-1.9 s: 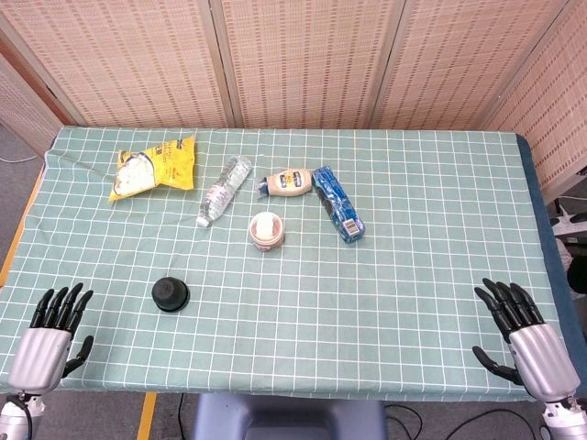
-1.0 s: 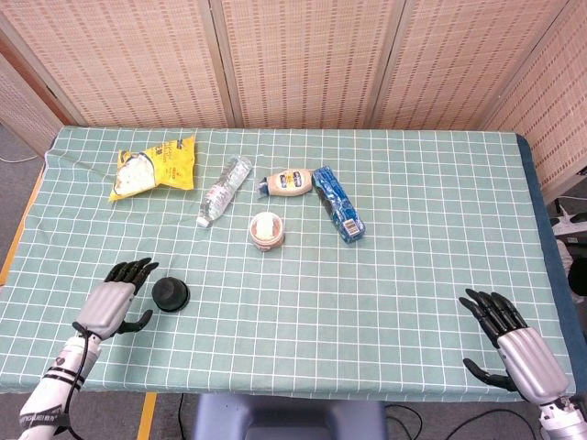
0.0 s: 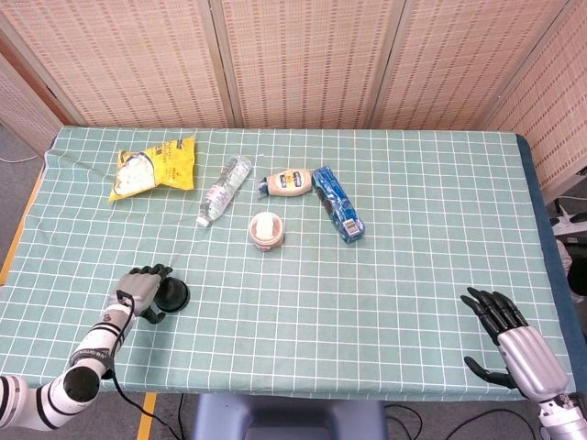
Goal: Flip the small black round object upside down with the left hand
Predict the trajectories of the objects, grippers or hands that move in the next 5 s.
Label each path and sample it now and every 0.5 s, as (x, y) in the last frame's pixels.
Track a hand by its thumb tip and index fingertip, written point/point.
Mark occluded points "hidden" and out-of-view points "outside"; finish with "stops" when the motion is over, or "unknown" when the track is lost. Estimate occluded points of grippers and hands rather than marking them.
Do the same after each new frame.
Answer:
black dice cup cover: (169, 293) (169, 293) (169, 293) (168, 296) (165, 297) (163, 297) (189, 269) (195, 262) (187, 276) (151, 284) (86, 251)
black round dice tray: (172, 296) (172, 296) (172, 296) (171, 298) (167, 299) (164, 299) (195, 271) (203, 263) (193, 277) (154, 286) hidden
left robot hand: (162, 315)/(171, 269) (168, 316)/(177, 270) (168, 317)/(181, 271) (167, 317)/(180, 278) (164, 317)/(177, 283) (161, 315)/(173, 282) (184, 288)/(199, 251) (185, 279)/(205, 243) (176, 293)/(202, 258) (144, 301)/(168, 269) (94, 260)/(104, 230)

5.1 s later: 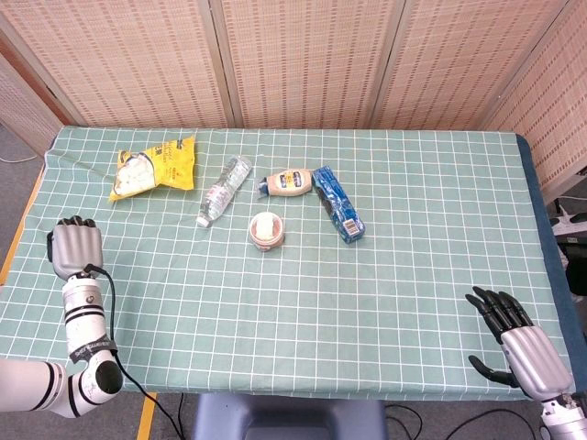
black dice cup cover: (73, 244) (154, 250) (146, 279) (146, 286) (141, 287) (139, 287) (140, 287) (140, 285) (129, 276) (110, 270) (110, 275)
black round dice tray: hidden (157, 251) (150, 280) (149, 288) (143, 288) stops
left robot hand: (84, 252)/(91, 223) (152, 275)/(163, 232) (142, 298)/(158, 260) (144, 307)/(158, 270) (139, 309)/(154, 267) (136, 307)/(152, 261) (134, 305)/(149, 261) (134, 303)/(148, 262) (123, 294)/(134, 252) (103, 287)/(111, 242) (102, 292)/(111, 241)

